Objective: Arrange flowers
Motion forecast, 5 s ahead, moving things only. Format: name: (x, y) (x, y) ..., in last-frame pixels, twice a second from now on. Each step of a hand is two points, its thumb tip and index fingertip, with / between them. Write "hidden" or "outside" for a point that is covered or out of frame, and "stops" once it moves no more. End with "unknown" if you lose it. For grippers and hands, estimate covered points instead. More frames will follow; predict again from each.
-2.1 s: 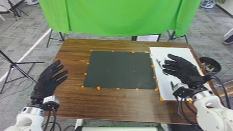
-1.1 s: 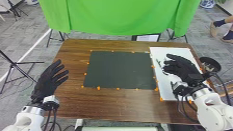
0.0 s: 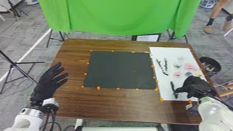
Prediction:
dark green leafy sprig: (174, 90) (174, 90) (174, 90) (173, 88) (172, 81) hidden hidden hidden hidden (100, 80) (100, 80)
left hand: (67, 80)/(67, 74) (67, 80)/(68, 74) (67, 80)/(68, 74) (66, 80)/(67, 74) (63, 78)/(65, 73) (52, 77)/(54, 71) (51, 75)/(53, 69) (57, 74)/(58, 68) (63, 71)/(64, 66) (66, 70)/(68, 64) (66, 70)/(68, 65)
right hand: (175, 91)/(185, 84) (170, 95)/(179, 87) (168, 96)/(175, 89) (168, 92)/(171, 88) (168, 84)/(171, 80) (147, 75)/(150, 70) (119, 68)/(122, 62) (103, 76)/(106, 70) (100, 80)/(101, 76) (97, 81)/(100, 76) (97, 80)/(101, 75)

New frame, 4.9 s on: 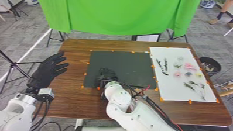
left hand: (67, 70)/(68, 64) (64, 73)/(66, 67) (61, 76)/(63, 71) (59, 79)/(60, 74) (59, 79)/(60, 74) (59, 80)/(61, 74) (59, 80)/(61, 75) (59, 81)/(61, 75) (59, 82)/(60, 76) stops
right hand: (97, 81)/(100, 76) (97, 79)/(103, 72) (96, 76)/(105, 68) (97, 73)/(103, 63) (92, 82)/(89, 75) (94, 86)/(91, 80) (96, 86)/(94, 82) (101, 85)/(100, 77) (102, 77)/(102, 67) (174, 65)/(185, 58) (192, 82)/(204, 75)

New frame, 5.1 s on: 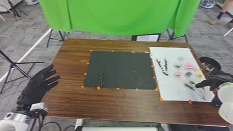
branching light green sprig: (196, 89) (196, 89) (196, 88) (197, 88) (197, 88) (184, 81) (161, 70) (139, 63) (121, 74) (117, 76) (117, 78)
left hand: (58, 83)/(59, 77) (59, 82)/(60, 77) (59, 82)/(60, 77) (59, 83)/(60, 77) (59, 83)/(61, 77) (60, 83)/(61, 78) (60, 83)/(62, 78) (61, 84)/(62, 78) (63, 84)/(65, 78) (65, 83)/(66, 77) (65, 83)/(67, 77)
right hand: (196, 86)/(208, 78) (197, 90)/(205, 84) (198, 93)/(203, 87) (196, 92)/(202, 88) (195, 92)/(201, 88) (182, 85)/(187, 81) (161, 73)/(166, 69) (140, 66)/(145, 61) (122, 75)/(125, 69) (117, 77)/(120, 72) (116, 79)/(119, 73)

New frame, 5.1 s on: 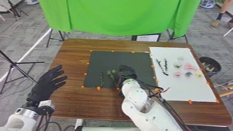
forked dark green sprig: (163, 67) (163, 67) (163, 67) (163, 67) (163, 67) (163, 67) (163, 66) (157, 64) (147, 66) (138, 77) (137, 79)
right hand: (116, 79)/(119, 74) (114, 76)/(120, 71) (117, 71)/(126, 66) (128, 63)/(141, 56) (156, 63)/(166, 59) (157, 67)/(164, 62) (158, 67)/(162, 63) (151, 65)/(156, 61) (141, 68)/(146, 64) (134, 79)/(138, 75) (132, 80)/(137, 76)

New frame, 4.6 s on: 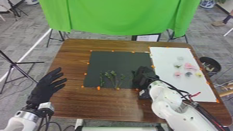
small pink flower: (177, 74) (177, 74) (177, 74) (177, 74) (178, 75) (171, 71) (128, 65) (104, 70) (91, 78) stops
left hand: (65, 85)/(66, 79) (65, 85)/(67, 79) (64, 85)/(66, 80) (64, 86)/(66, 81) (63, 86)/(65, 81) (61, 84)/(63, 79) (60, 82)/(62, 76) (61, 80)/(62, 75) (62, 78)/(64, 73) (63, 78)/(65, 73) (62, 80)/(63, 74)
right hand: (133, 82)/(136, 77) (131, 80)/(137, 76) (150, 77)/(155, 71) (168, 74)/(172, 67) (175, 77)/(178, 70) (168, 74)/(170, 69) (127, 68)/(127, 62) (104, 73)/(102, 67) (91, 80)/(88, 74) (92, 81)/(88, 73) (95, 76)/(93, 67)

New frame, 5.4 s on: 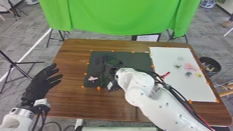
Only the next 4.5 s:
right hand: (97, 71)/(96, 62) (138, 73)/(140, 65) (178, 74)/(184, 67) (185, 78)/(191, 71) (184, 78)/(186, 73) (166, 67)/(167, 62) (140, 65)/(139, 60) (113, 63)/(111, 57) (98, 63)/(95, 57) (98, 64)/(96, 57)

